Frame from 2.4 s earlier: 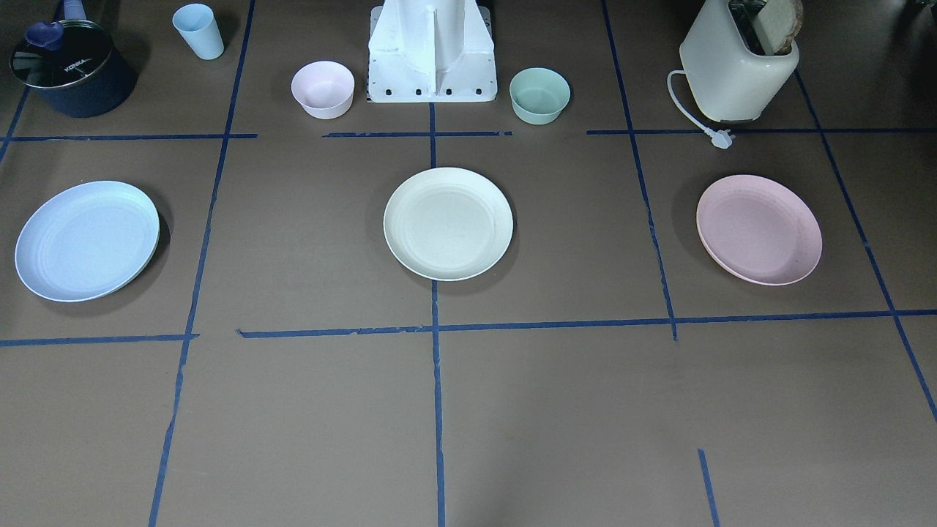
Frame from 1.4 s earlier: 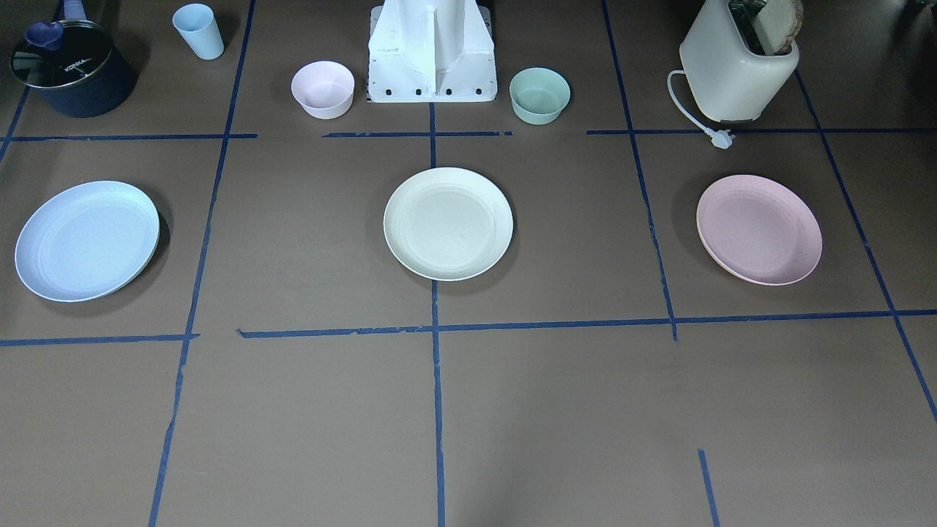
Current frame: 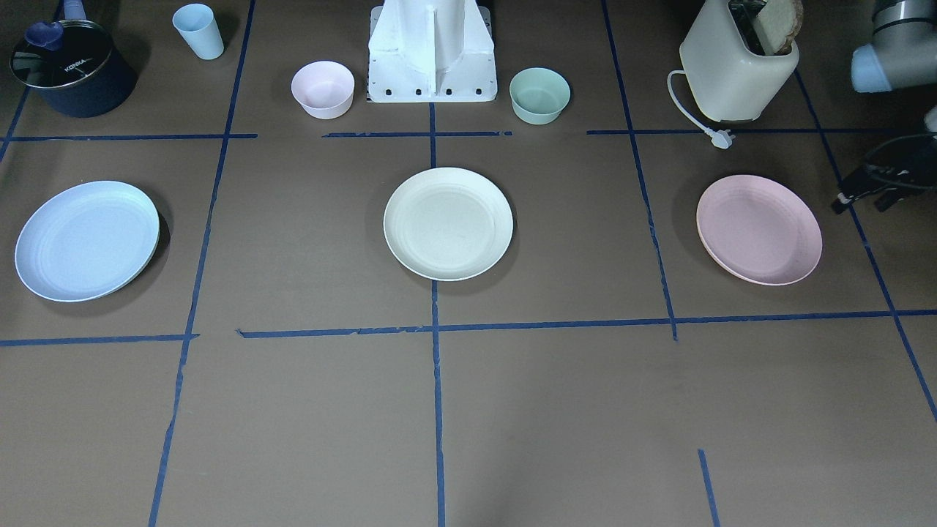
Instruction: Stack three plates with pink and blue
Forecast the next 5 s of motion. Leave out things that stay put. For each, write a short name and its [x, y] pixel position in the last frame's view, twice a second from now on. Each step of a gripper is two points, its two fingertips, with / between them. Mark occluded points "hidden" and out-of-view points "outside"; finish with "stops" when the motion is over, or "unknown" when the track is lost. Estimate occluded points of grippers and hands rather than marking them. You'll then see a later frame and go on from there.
pink plate: [758, 230] [756, 230] [754, 230] [754, 227] [758, 220] [701, 219] [626, 221] [550, 222] [502, 222] [471, 221] [451, 221]
robot's left gripper: [877, 209]/[836, 211] [830, 220]/[792, 222] [812, 223]/[783, 225] [798, 223]/[793, 223] [809, 208]/[807, 208] [816, 204]/[815, 204] [709, 209]/[707, 209] [564, 196]/[562, 197] [509, 185]/[507, 185] [516, 181]/[498, 184] [547, 168]/[506, 176]
robot's right gripper: outside outside outside outside outside outside outside outside [4, 240]/outside [18, 239]/outside [46, 242]/outside

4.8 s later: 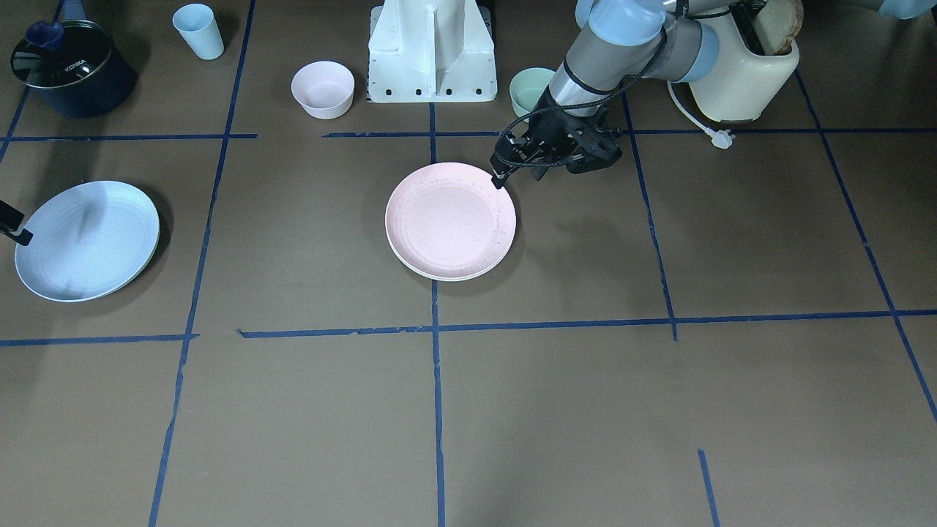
light blue plate: [88, 240] [88, 240] [88, 240] [90, 241] [95, 242] [165, 242] [236, 242] [306, 242] [353, 235] [398, 228] [442, 221]
robot's left gripper: [534, 177]/[498, 184] [566, 150]/[522, 158] [576, 146]/[531, 154] [579, 148]/[535, 157] [585, 150]/[540, 159] [640, 165]/[592, 171] [740, 181]/[687, 183] [841, 206]/[783, 203] [906, 221]/[848, 216] [917, 222]/[859, 218] [919, 222]/[860, 218]
robot's right gripper: [31, 240]/outside [56, 242]/[7, 241] [52, 241]/[7, 240] [41, 243]/[29, 242] [41, 243]/[36, 243] [60, 242]/[57, 243] [116, 250]/[114, 250] [229, 244]/[227, 245] [349, 210]/[347, 210] [387, 194]/[384, 195] [397, 190]/[377, 193]

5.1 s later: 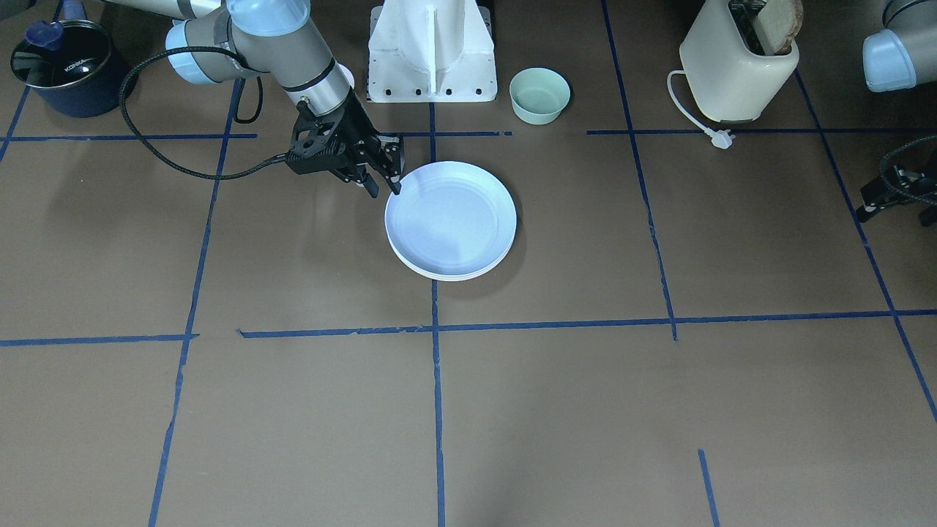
robot's left gripper: [919, 222]/[861, 218] outside/[892, 219] outside outside outside stops
robot's right gripper: [400, 188]/[372, 192] [359, 188]/[306, 192] [208, 206]/[142, 216] [38, 222]/outside outside outside outside stops

